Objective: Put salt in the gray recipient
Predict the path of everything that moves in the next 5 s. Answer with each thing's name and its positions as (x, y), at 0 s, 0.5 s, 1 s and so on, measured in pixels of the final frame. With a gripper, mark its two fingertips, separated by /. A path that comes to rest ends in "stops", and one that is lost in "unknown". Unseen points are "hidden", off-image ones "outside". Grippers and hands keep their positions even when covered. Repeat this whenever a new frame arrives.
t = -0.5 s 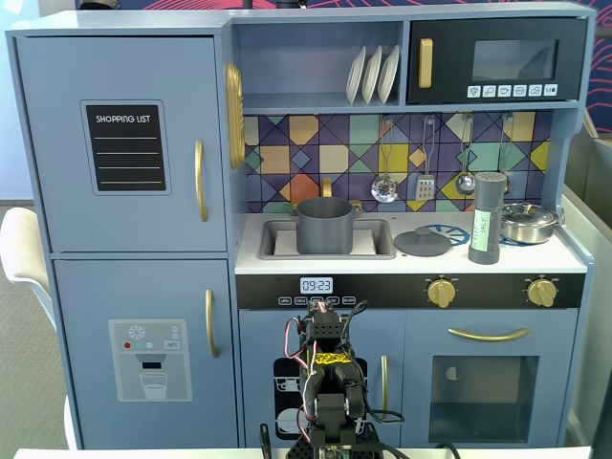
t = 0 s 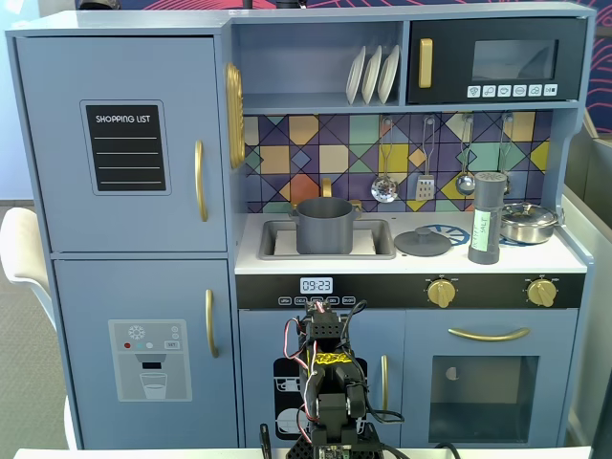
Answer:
gray salt shaker: (487, 218) (487, 218) (487, 218) (487, 218) (487, 218) (487, 218) (485, 216) (465, 201) (387, 159) (353, 159) (318, 159)
black robot gripper: (324, 306)/(318, 306) (382, 276)/(374, 274) (439, 246)/(429, 242) (477, 214)/(447, 208) (495, 216)/(460, 210) (505, 213)/(473, 208) (510, 212)/(477, 210) (485, 198)/(455, 192) (403, 168)/(376, 152) (367, 159)/(341, 158) (331, 151)/(305, 165)

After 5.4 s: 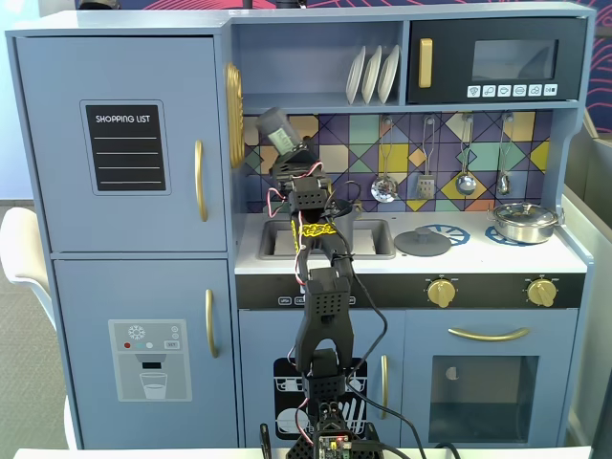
gray salt shaker: (298, 157) (301, 164) (308, 176) (305, 170) (306, 142) (379, 170) (453, 198) (483, 213) (485, 216) stops
black robot gripper: (310, 144)/(285, 167) (314, 154)/(288, 175) (319, 164)/(295, 186) (317, 159)/(292, 181) (318, 128)/(298, 157) (395, 160)/(370, 176) (472, 193)/(443, 194) (505, 209)/(473, 206) (487, 222)/(458, 219) (437, 245)/(416, 241) (386, 268)/(374, 264)

